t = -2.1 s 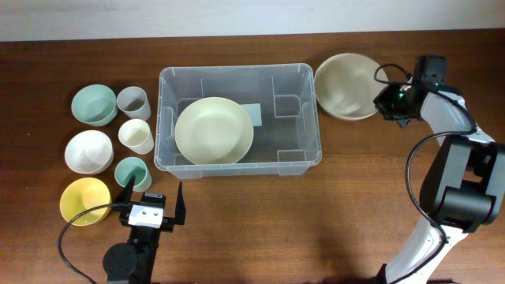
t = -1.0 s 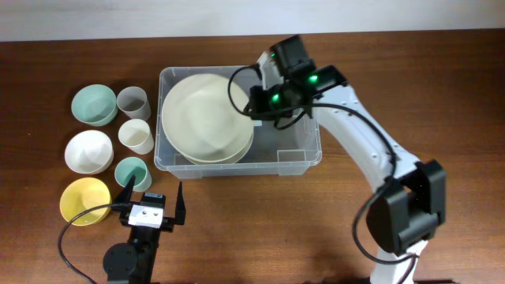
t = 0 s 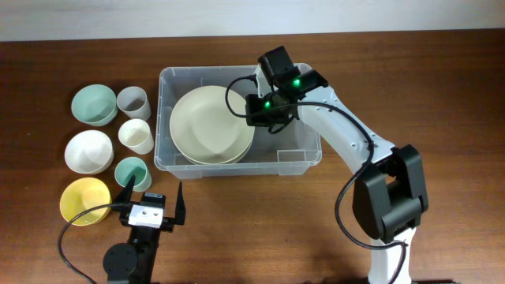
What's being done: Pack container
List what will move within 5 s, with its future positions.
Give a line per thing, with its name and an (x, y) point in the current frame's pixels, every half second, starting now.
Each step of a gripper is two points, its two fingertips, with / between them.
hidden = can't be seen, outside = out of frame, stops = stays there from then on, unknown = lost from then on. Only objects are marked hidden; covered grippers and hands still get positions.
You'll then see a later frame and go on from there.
robot's left gripper: (134, 177)/(179, 183) (134, 177)/(179, 183) (134, 177)/(179, 183) (134, 177)/(179, 183) (134, 177)/(179, 183) (134, 177)/(179, 183) (134, 177)/(179, 183) (133, 175)/(178, 181) (70, 159)/(129, 155) (40, 109)/(92, 99) (43, 142)/(82, 120)
robot's right gripper: (248, 121)/(248, 121) (240, 123)/(254, 124) (238, 121)/(252, 121) (261, 68)/(300, 66) (441, 68)/(483, 94) (456, 116)/(488, 145) (448, 119)/(479, 147) stops

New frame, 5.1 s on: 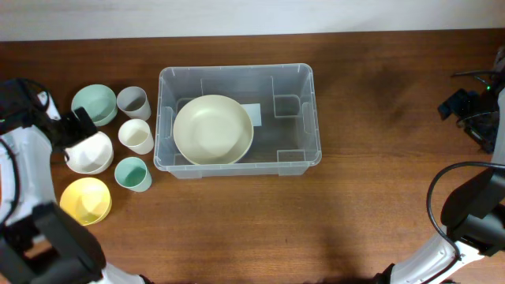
small white bowl: (89, 152) (89, 152) (89, 152) (90, 152) (69, 150) (113, 132) (211, 102) (272, 92) (276, 106) (279, 113) (281, 114)
robot's left gripper: (51, 146)/(88, 126) (51, 166)/(83, 141) (60, 176)/(90, 152) (72, 168)/(81, 161) (48, 164)/(48, 164) (5, 112)/(5, 112) (193, 52)/(193, 52) (251, 88)/(251, 88) (253, 101)/(253, 101) (263, 106)/(263, 106) (256, 104)/(264, 107)

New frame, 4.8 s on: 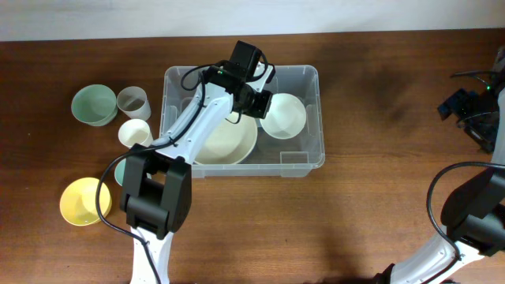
small green bowl: (95, 105) (95, 105) (95, 105) (95, 105) (94, 104) (97, 94) (114, 47) (214, 55) (275, 86) (277, 104) (278, 110)
grey cup: (134, 103) (134, 103) (134, 103) (134, 103) (136, 103) (139, 104) (143, 105) stops
robot's left gripper: (261, 106)/(263, 106) (243, 99)/(259, 103) (93, 66)/(128, 56) (64, 112)/(91, 94) (83, 122)/(97, 111) (57, 106)/(57, 106) (26, 57)/(26, 57) (223, 48)/(223, 48) (259, 81)/(259, 81) (256, 87)/(258, 88) (252, 83)/(265, 87)

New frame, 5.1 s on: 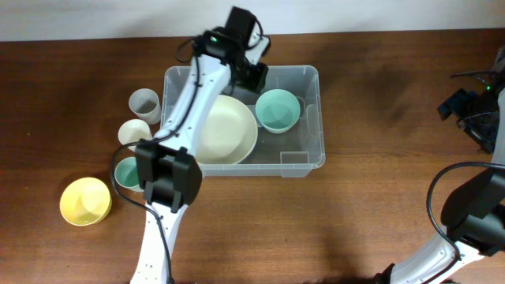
small yellow bowl: (85, 201) (85, 201) (85, 201) (85, 201) (85, 201) (85, 201) (85, 201) (83, 196) (34, 146) (93, 116) (184, 95)
robot's left gripper: (246, 78)/(263, 83) (104, 62)/(140, 57) (59, 131)/(98, 108) (57, 199)/(89, 165) (63, 249)/(81, 210) (71, 246)/(85, 208) (77, 238)/(85, 216) (77, 221)/(77, 221) (34, 189)/(34, 189) (110, 36)/(110, 36) (235, 51)/(235, 51)

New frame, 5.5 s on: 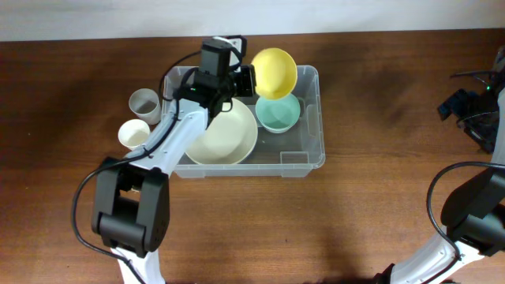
small yellow bowl: (274, 73) (279, 97) (279, 107) stops
grey cup: (145, 106) (145, 106) (145, 106) hidden hidden hidden (145, 106) (143, 104) (97, 71) (158, 43) (258, 89)
robot's left gripper: (254, 74)/(254, 74) (258, 94)/(258, 94) (252, 96)/(262, 96) (198, 59)/(227, 58) (80, 78)/(113, 67) (107, 102)/(136, 94) (108, 100)/(135, 95) (121, 101)/(129, 99) (78, 69)/(78, 69) (156, 45)/(156, 45) (256, 83)/(256, 83)

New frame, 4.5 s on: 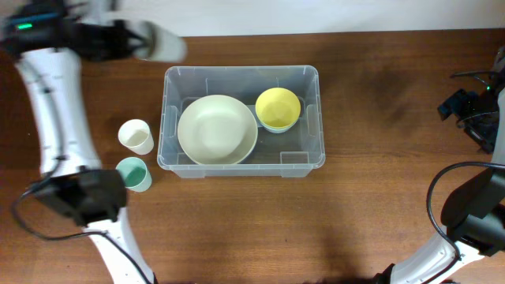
grey cup: (158, 43) (258, 89) (271, 117) (279, 130) (278, 138) (281, 140) stops
robot's left gripper: (156, 45)/(156, 45) (256, 83)/(256, 83) (261, 109)/(261, 109) (272, 120)/(272, 120) (270, 128)/(271, 128) (263, 119)/(276, 128) (254, 72)/(272, 84) (178, 61)/(203, 67) (66, 97)/(93, 87) (100, 135)/(123, 126) (107, 132)/(130, 125)

